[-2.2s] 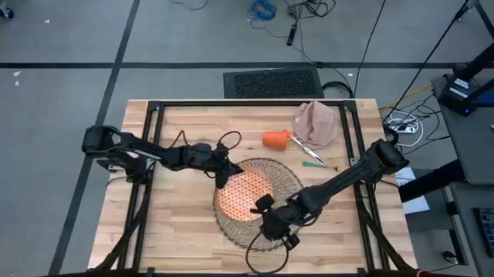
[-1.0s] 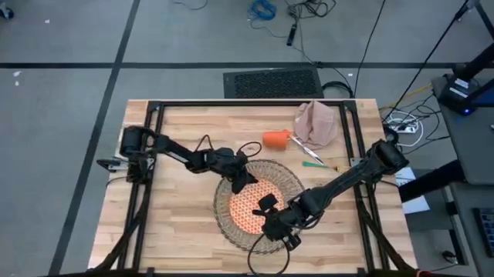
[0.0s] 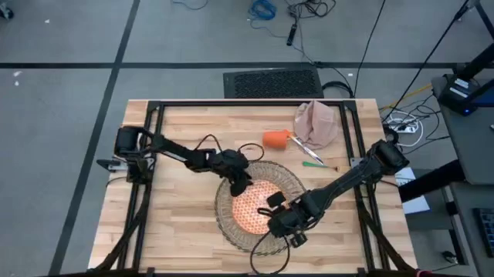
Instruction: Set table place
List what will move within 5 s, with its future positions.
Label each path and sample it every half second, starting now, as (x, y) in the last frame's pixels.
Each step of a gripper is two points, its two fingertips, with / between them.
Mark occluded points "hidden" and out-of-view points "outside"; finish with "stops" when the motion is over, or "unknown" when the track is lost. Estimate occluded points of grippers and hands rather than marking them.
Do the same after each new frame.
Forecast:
orange patterned plate: (259, 206) (257, 206) (249, 206) (244, 211) stops
round wicker charger: (261, 208) (259, 208) (251, 208) (240, 209) stops
left gripper: (253, 183)/(251, 178) (245, 190)/(242, 184) (239, 191)/(236, 185) (235, 193)/(232, 187) (241, 191)/(239, 183) (239, 190)/(237, 183) stops
right gripper: (258, 210)/(268, 225) (273, 205)/(282, 216) (268, 198)/(275, 211) (263, 191)/(269, 206) (263, 191)/(270, 206) (273, 173)/(279, 189) (299, 140)/(298, 158) (302, 131)/(300, 149) (301, 126)/(298, 145) (302, 128)/(296, 143) (303, 127)/(296, 141)

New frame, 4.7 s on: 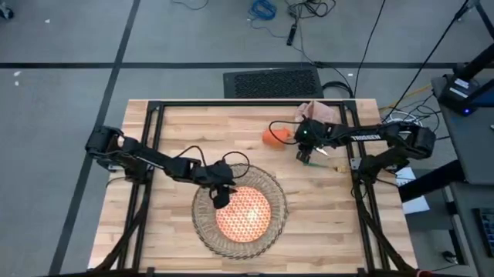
orange-handled knife: (305, 142) (306, 142) (305, 143) (304, 143) (307, 141) (310, 145) (309, 160) (307, 179) (311, 195) (312, 203) (309, 208)
right gripper: (303, 128)/(296, 142) (304, 126)/(296, 141) (302, 131)/(296, 142) (296, 136)/(294, 139) (300, 135)/(298, 138) (304, 140)/(302, 143) (301, 158)/(300, 161) (297, 181)/(298, 184) (302, 200)/(304, 203) (305, 210)/(307, 212) (304, 216)/(306, 217)

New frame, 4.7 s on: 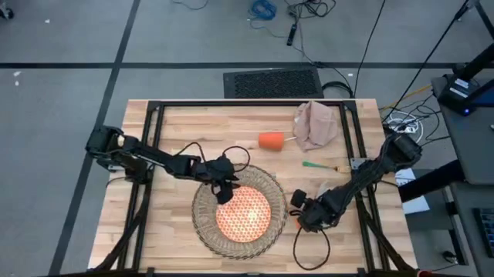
orange-handled knife: (311, 205) (307, 210) (304, 214) (301, 217) (300, 216) (300, 216) (301, 216) stops
right gripper: (305, 213)/(307, 215) (303, 218)/(306, 219) (301, 222)/(304, 223) (300, 225)/(303, 225) (299, 224)/(302, 224) (296, 223)/(304, 224) (294, 220)/(305, 223) (292, 215)/(305, 219) (291, 207)/(304, 214) (295, 169)/(301, 183) (298, 138)/(293, 162)

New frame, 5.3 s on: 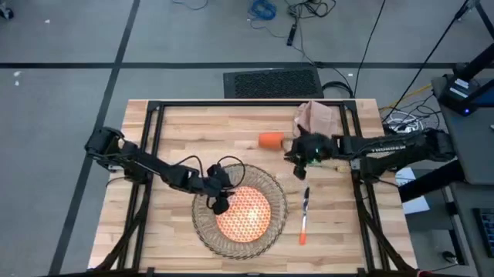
orange cup: (271, 140) (271, 140) (271, 140) (271, 140) (271, 140) (270, 140) (270, 138) (270, 141) (262, 153) (258, 158) (257, 155)
orange-handled spoon: (292, 138) (292, 138) (292, 138) (292, 138) (292, 138) (292, 138) (292, 138) (292, 138) (295, 138) (293, 154) (297, 170)
right gripper: (298, 127)/(286, 155) (300, 119)/(293, 138) (287, 123)/(282, 138) (289, 126)/(286, 141) (289, 128)/(288, 143) (288, 131)/(288, 143) (288, 135)/(288, 141) (288, 137)/(288, 140) (292, 137)/(292, 140) (289, 153)/(289, 156) (294, 169)/(295, 172)

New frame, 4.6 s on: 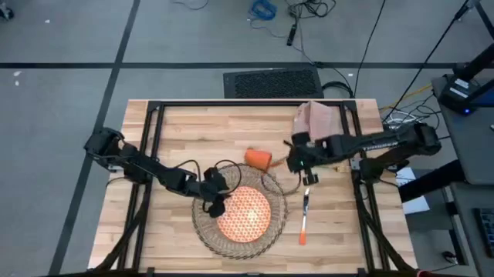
orange cup: (258, 158) (257, 154) (256, 149) (252, 143) (248, 139) (249, 140) (250, 140) (252, 142) (257, 146) stops
orange-handled spoon: (292, 158) (298, 173) (304, 189) (308, 194) (311, 198) (313, 202) (316, 205) (317, 209) stops
left gripper: (232, 195)/(229, 189) (234, 198)/(231, 191) (236, 201)/(233, 193) (237, 204)/(235, 196) stops
right gripper: (288, 157)/(289, 160) (296, 172)/(296, 175) (304, 187)/(303, 190) (310, 193)/(309, 196) (314, 197)/(313, 199) (315, 200)/(314, 203) (316, 203)/(316, 207) (318, 206)/(316, 210) (319, 206)/(316, 213) stops

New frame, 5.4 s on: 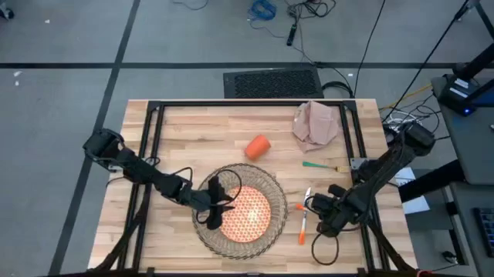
orange cup: (258, 147) (253, 143) (250, 140) (249, 139) (250, 140) (253, 143) (255, 145) (255, 145) (255, 145) (253, 143) (252, 142)
right gripper: (313, 202)/(310, 215) (311, 204)/(308, 215) (310, 205)/(307, 215) (311, 207)/(310, 211) (311, 209)/(311, 213) (315, 214)/(317, 218) (313, 221)/(315, 223) stops

